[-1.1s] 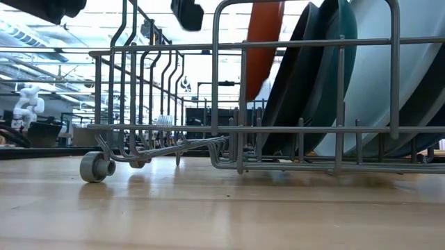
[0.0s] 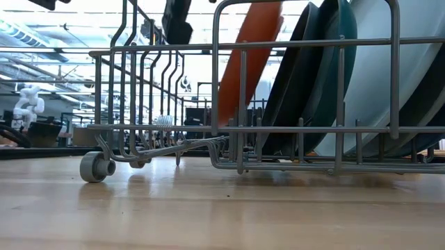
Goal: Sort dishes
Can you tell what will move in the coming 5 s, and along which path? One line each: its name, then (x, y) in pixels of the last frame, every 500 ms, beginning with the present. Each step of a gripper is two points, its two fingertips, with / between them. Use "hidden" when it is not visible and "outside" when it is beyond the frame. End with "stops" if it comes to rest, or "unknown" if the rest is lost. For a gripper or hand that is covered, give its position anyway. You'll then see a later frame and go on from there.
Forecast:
orange plate: (249, 57) (243, 69) (246, 75) stops
robot's left gripper: outside outside outside outside outside outside outside outside (135, 38)/(135, 38) (130, 59)/(130, 59) (126, 85)/(126, 85)
robot's right gripper: outside outside outside outside outside outside outside outside (408, 6)/(408, 6) (409, 26)/(409, 26) (411, 55)/(411, 55)

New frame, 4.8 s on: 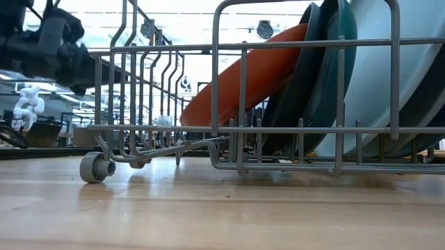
robot's left gripper: (128, 77)/(128, 77) (126, 84)/(126, 84) stops
robot's right gripper: (411, 47)/(411, 47) (406, 57)/(406, 57) (393, 64)/(393, 64) stops

